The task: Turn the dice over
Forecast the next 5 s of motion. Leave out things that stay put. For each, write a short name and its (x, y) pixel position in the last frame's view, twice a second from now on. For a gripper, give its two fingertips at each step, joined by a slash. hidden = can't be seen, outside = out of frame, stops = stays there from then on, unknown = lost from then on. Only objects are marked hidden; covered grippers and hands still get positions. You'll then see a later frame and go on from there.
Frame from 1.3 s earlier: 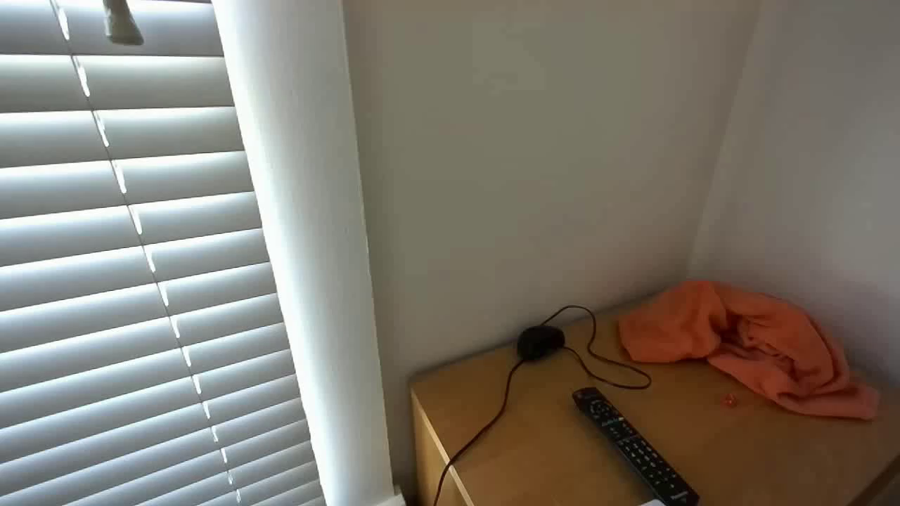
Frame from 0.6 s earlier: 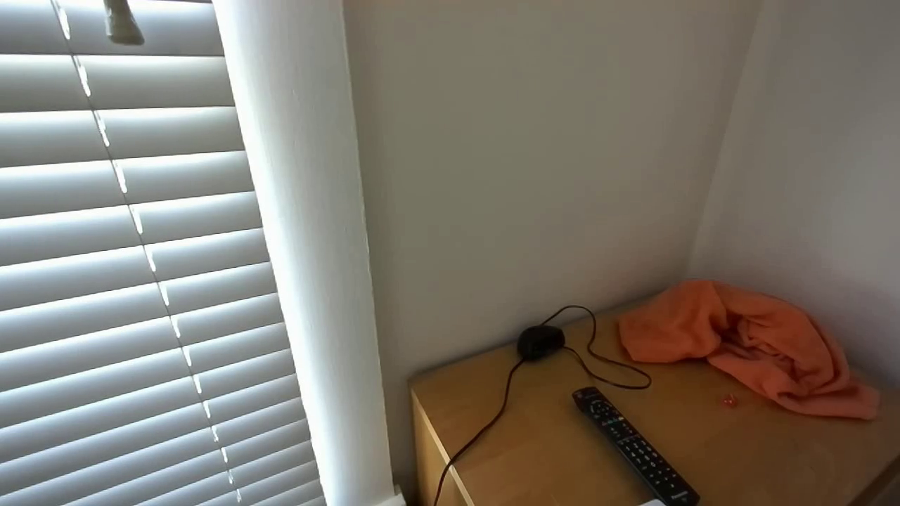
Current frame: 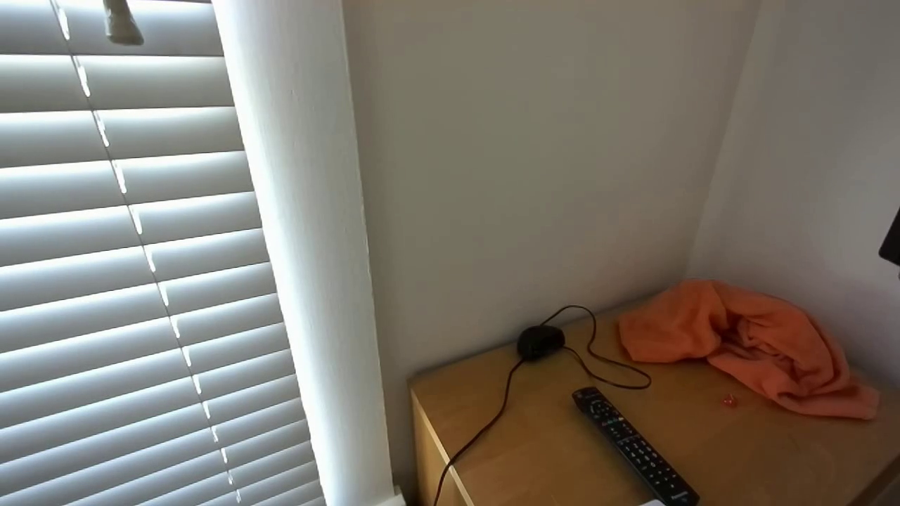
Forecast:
gripper: outside outside/(891, 336) outside/(886, 335) outside/(859, 341) (885, 404)/(809, 363) (857, 402)/(788, 364) (832, 412)/(767, 374) (791, 416)/(734, 379) (767, 413)/(720, 382) (756, 411)/(718, 386) (750, 410)/(719, 389)

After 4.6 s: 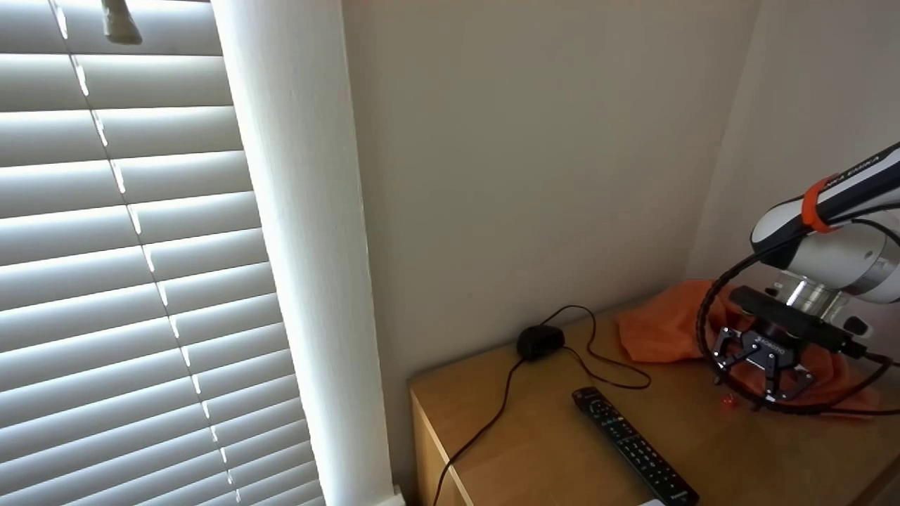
small red dice: (728, 401) (728, 401) (728, 400) (724, 399) (716, 394) (711, 390) hidden hidden hidden hidden hidden
gripper: (755, 410)/(718, 386) (748, 409)/(720, 390) (743, 407)/(723, 393) (736, 403)/(726, 397) (723, 395)/(713, 389) (718, 391)/(708, 385) (720, 390)/(710, 384) (722, 388)/(712, 383) (724, 388)/(713, 383) (737, 398)/(702, 382) (749, 393)/(695, 368)

